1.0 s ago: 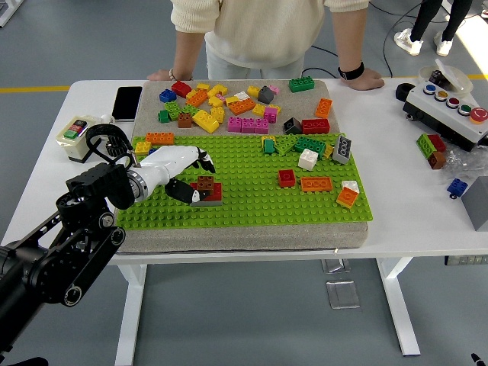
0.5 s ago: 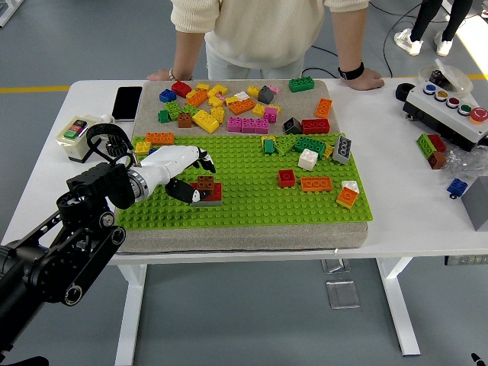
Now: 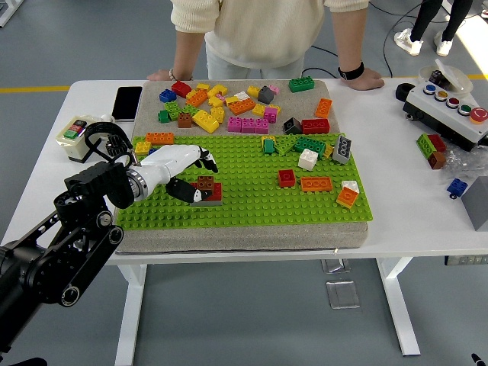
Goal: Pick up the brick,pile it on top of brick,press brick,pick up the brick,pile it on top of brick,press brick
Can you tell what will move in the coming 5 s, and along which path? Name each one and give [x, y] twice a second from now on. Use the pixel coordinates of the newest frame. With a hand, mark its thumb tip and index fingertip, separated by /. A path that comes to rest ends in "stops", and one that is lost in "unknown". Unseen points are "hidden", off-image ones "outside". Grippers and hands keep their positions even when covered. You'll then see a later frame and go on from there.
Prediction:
left robot hand: [211, 193]/[217, 172] [210, 185]/[213, 164] [210, 203]/[208, 175] [209, 205]/[206, 176] [210, 208]/[207, 179] [210, 212]/[207, 183] [210, 212]/[207, 185] [207, 212]/[206, 185] [207, 212]/[206, 185] [202, 165]/[196, 130] [150, 93]/[142, 42]
human hand on the left: [183, 82]/[148, 79] [183, 82]/[148, 79] [183, 82]/[148, 79] [183, 82]/[148, 79] [183, 82]/[148, 79] [183, 82]/[148, 79] [183, 82]/[148, 79] [183, 82]/[148, 79] [183, 82]/[148, 79] [175, 72]/[147, 70] [149, 29]/[143, 37]
human hand on the right: [384, 83]/[380, 76] [384, 83]/[380, 76] [384, 83]/[380, 76] [384, 83]/[380, 76] [384, 83]/[380, 76] [384, 83]/[380, 76] [384, 83]/[380, 76] [384, 83]/[380, 76] [384, 83]/[380, 76] [363, 77]/[364, 71] [251, 54]/[263, 51]

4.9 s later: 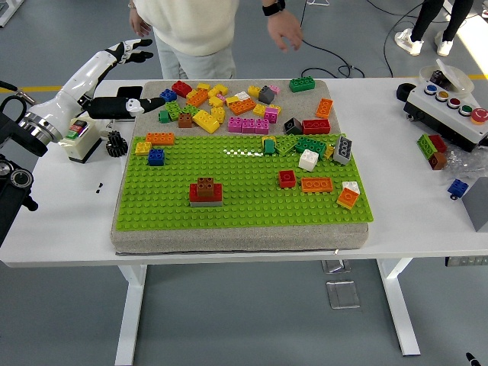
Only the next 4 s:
left robot hand: [164, 101]/[152, 41] [96, 63]/[104, 47] [60, 39]/[78, 22] [69, 50]/[77, 26] [82, 61]/[88, 37] [86, 64]/[92, 40] [87, 63]/[93, 39] [89, 57]/[93, 34] [87, 52]/[91, 30]
right robot hand: [474, 364]/[467, 354] [466, 364]/[459, 354] [459, 364]/[452, 355] [451, 364]/[446, 359] [445, 364]/[441, 362] outside outside outside outside
human hand on the right: [285, 52]/[297, 49] [114, 60]/[129, 59] outside outside outside outside outside outside outside

